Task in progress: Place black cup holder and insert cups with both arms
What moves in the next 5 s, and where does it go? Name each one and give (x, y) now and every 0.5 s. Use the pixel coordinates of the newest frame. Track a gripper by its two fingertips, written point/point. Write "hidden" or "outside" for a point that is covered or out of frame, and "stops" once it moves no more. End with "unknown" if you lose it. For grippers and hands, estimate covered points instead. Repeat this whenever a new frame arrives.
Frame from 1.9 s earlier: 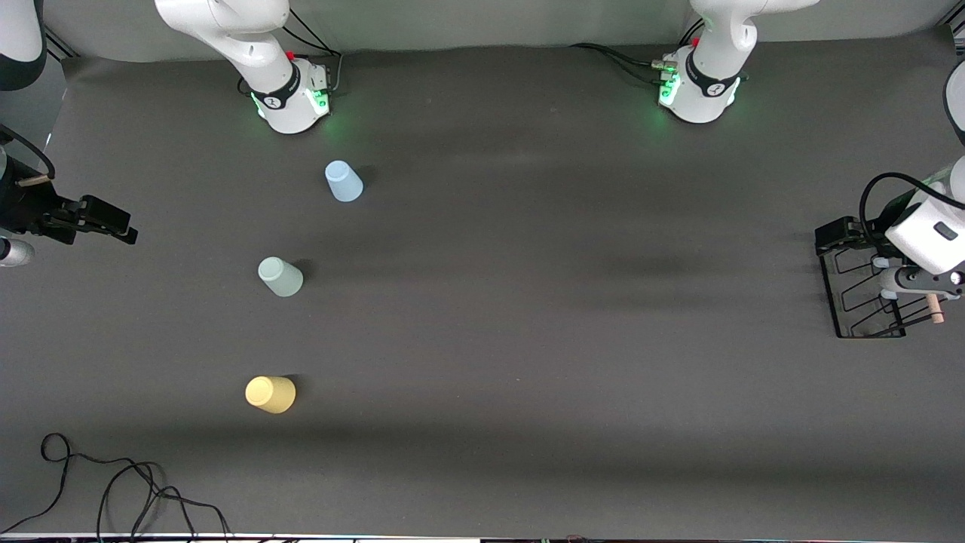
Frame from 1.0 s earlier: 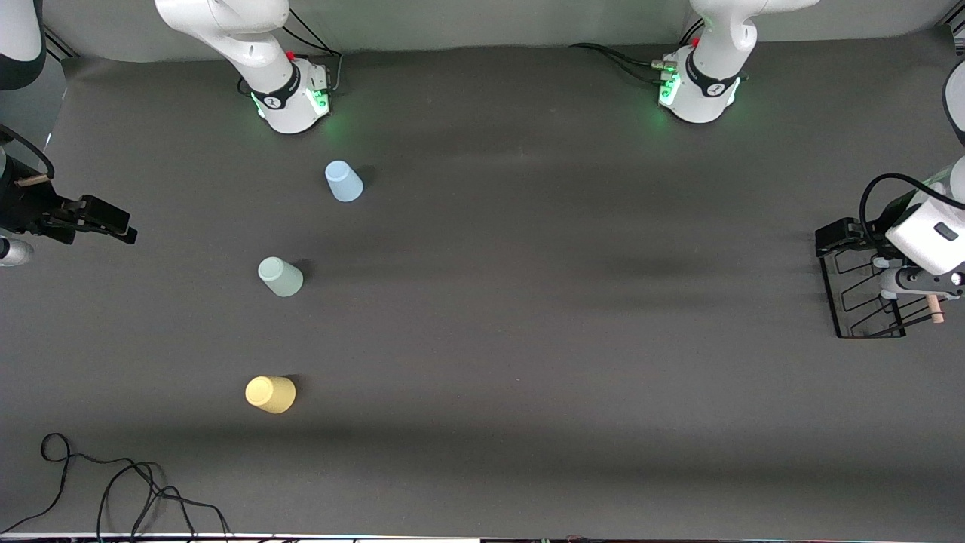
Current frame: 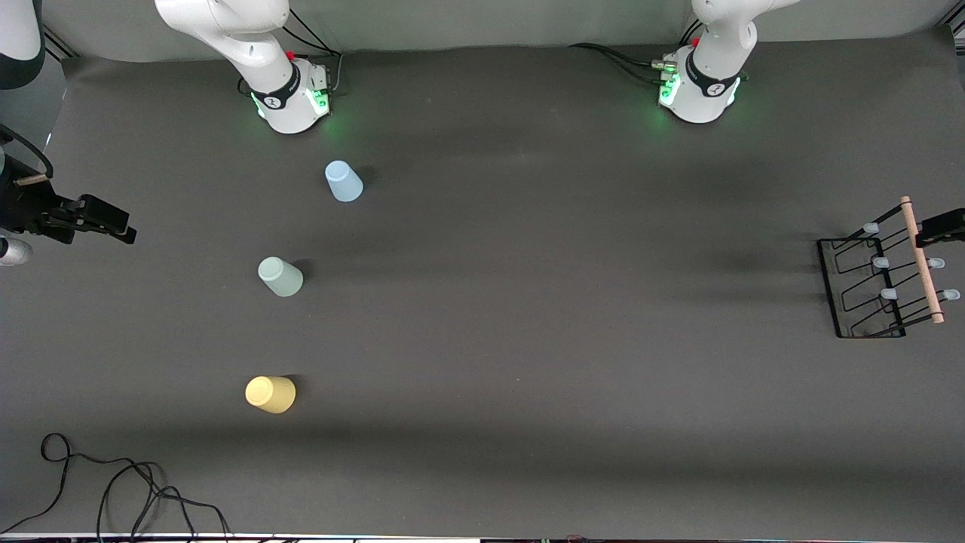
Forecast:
black wire cup holder with wooden handle: (887, 278) (887, 278) (888, 278) (893, 279) (897, 272) (795, 272) (674, 273) (581, 270) (489, 267) (480, 267) (480, 267)
robot's left gripper: (920, 244)/outside (948, 256)/outside (892, 269)/(934, 276) (912, 273)/(923, 274) (932, 265)/(942, 267) (836, 275)/(845, 275) (619, 258)/(628, 257) (501, 241)/(509, 240) (473, 248)/(497, 245) (513, 248)/(561, 240) (692, 237)/(750, 232)
robot's right gripper: (75, 238)/(131, 238) (75, 238)/(131, 238) (75, 238)/(131, 238) (75, 238)/(131, 238) (75, 238)/(131, 239) (75, 238)/(131, 239) (76, 238)/(132, 239) (78, 238)/(134, 238) (162, 213)/(213, 210) (170, 207)/(217, 203) (222, 254)/(263, 250)

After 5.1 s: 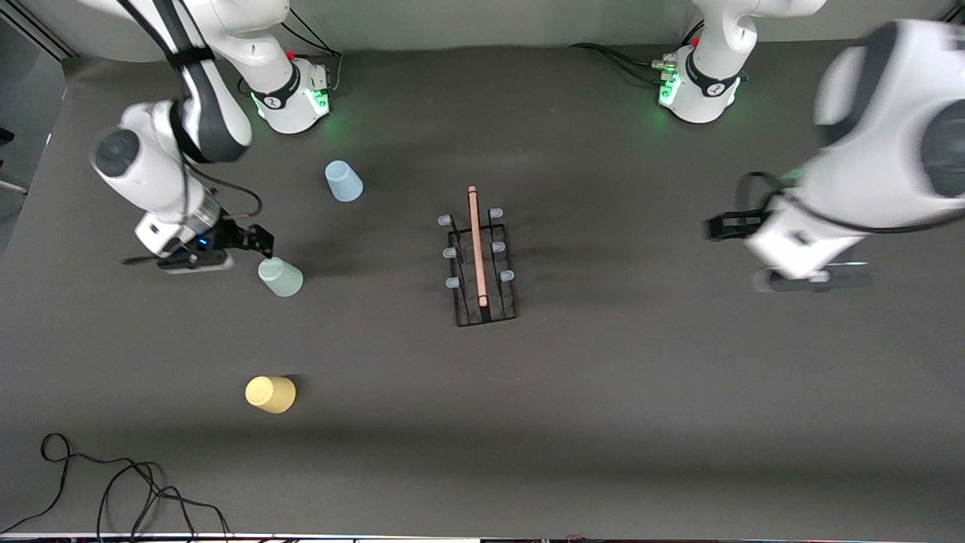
pale green cup: (280, 276) (279, 277) (275, 270) (263, 236) (325, 207) (423, 189) (435, 207) (446, 225) stops
robot's left gripper: (723, 236)/(782, 232) (806, 243)/(866, 241) (796, 234)/(857, 234) stops
robot's right gripper: (230, 260)/(270, 257) (252, 279)/(290, 275) (256, 275)/(283, 272) (222, 238)/(255, 235) (321, 183)/(353, 194) (416, 179)/(442, 196) (433, 201)/(457, 218) (435, 212)/(460, 230) (408, 193)/(444, 222) (281, 258)/(328, 275) (162, 339)/(214, 338)

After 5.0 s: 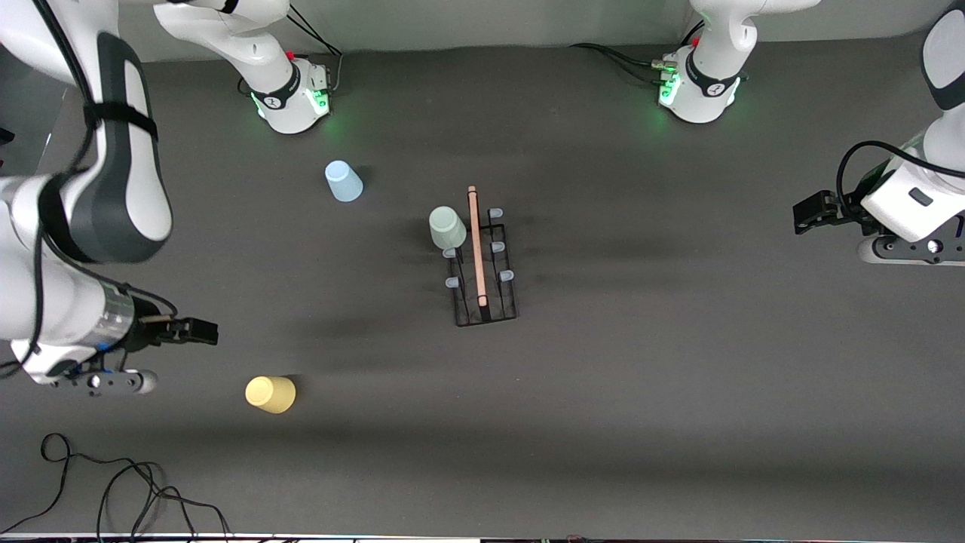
yellow cup: (270, 394) (270, 394) (270, 394) (262, 390) (252, 354) (297, 284) (413, 260) (441, 281) (452, 290) stops
robot's right gripper: (162, 340)/(214, 339) (219, 378)/(264, 377) (236, 394)/(278, 393) (249, 395)/(278, 394) (212, 354)/(247, 351) (284, 271)/(321, 280) (410, 242)/(439, 262) (441, 267)/(466, 288) (441, 280)/(464, 299) (426, 279)/(458, 308) (387, 224)/(429, 256)

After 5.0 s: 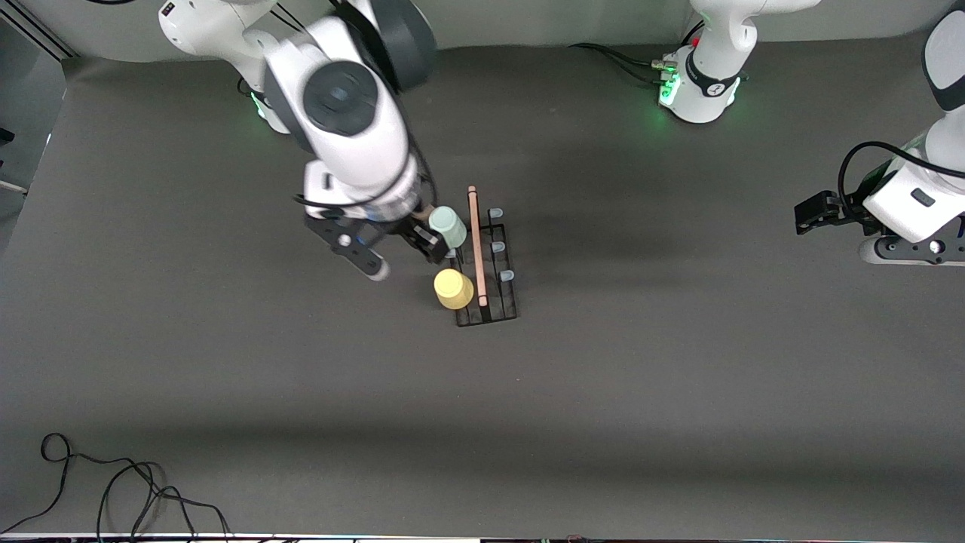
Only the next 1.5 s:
robot's right gripper: (385, 223)/(427, 255) (254, 219)/(306, 237) (125, 221)/(179, 223) (79, 230)/(137, 225)

